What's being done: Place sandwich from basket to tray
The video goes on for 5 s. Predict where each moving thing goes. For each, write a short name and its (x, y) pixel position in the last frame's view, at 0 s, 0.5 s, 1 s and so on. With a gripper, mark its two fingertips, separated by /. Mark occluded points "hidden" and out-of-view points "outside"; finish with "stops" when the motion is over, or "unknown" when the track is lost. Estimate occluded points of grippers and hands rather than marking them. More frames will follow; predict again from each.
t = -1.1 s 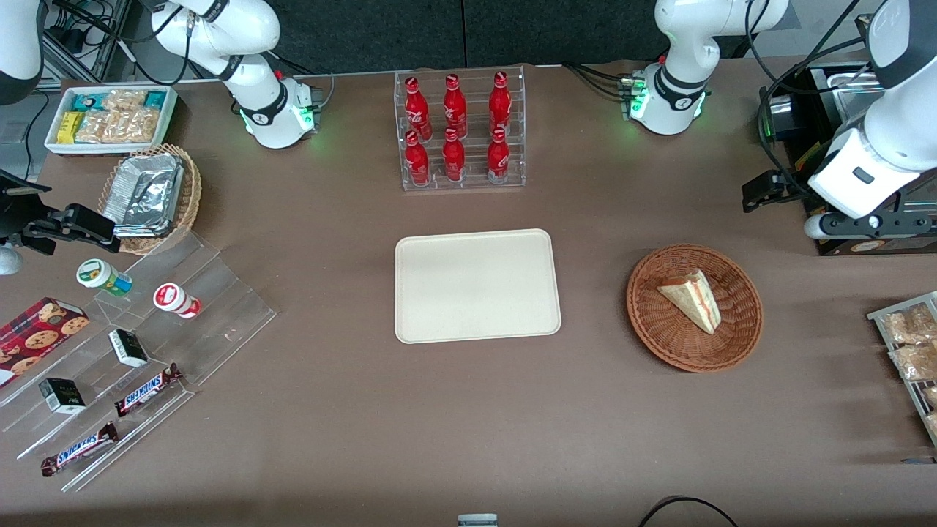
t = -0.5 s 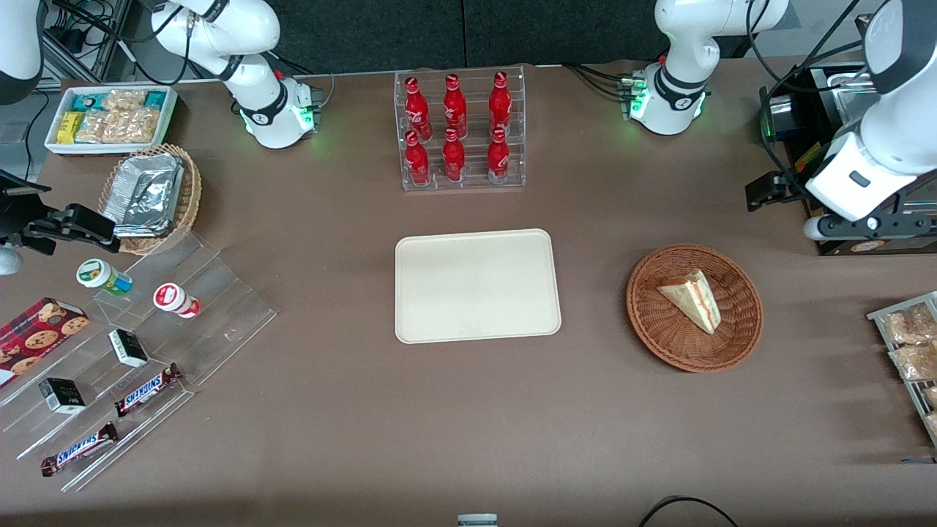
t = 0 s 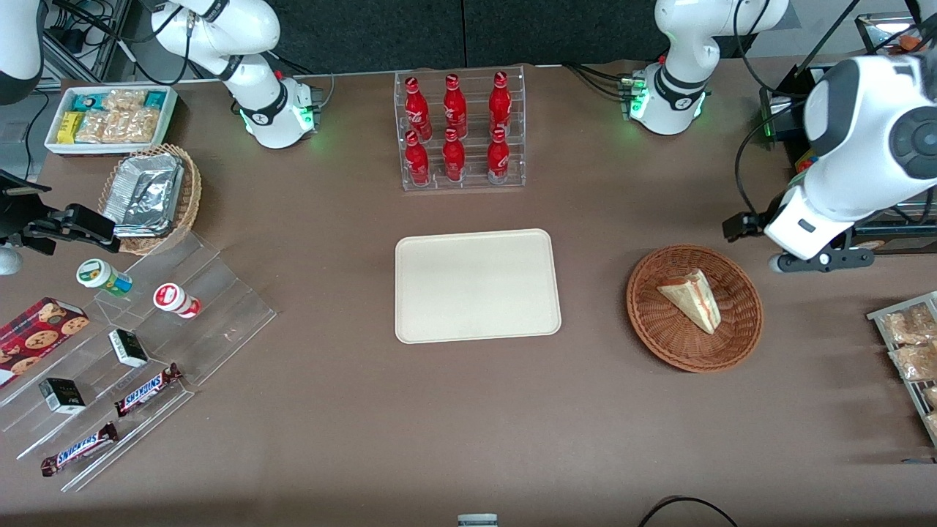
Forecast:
triangular sandwich: (693, 299) (693, 299) (693, 300) (693, 300) (693, 300) (693, 300) (695, 300) (694, 300) (649, 303) (572, 309) (511, 302)
gripper: (732, 237)/(784, 232) (719, 272)/(761, 255) (701, 284)/(736, 263) (691, 288)/(724, 267) (682, 297)/(712, 275) (681, 297)/(702, 281) (687, 292)/(695, 286) (697, 290)/(702, 286) (647, 283)/(654, 280) (563, 281)/(569, 279) (500, 280)/(506, 279)

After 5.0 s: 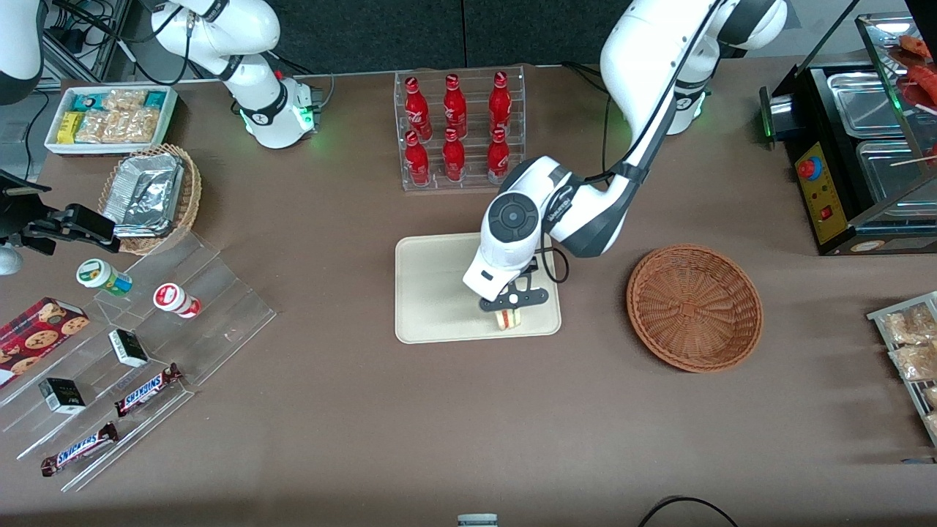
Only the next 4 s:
triangular sandwich: (507, 302) (494, 299) (485, 292) hidden hidden hidden hidden hidden (483, 288)
gripper: (499, 280)/(506, 279) (488, 281)/(494, 280) (482, 274)/(488, 274) (480, 274)/(492, 274) (466, 274)/(504, 275) (469, 280)/(509, 283) (518, 287)/(563, 288) (619, 280)/(670, 283) (697, 262)/(750, 263)

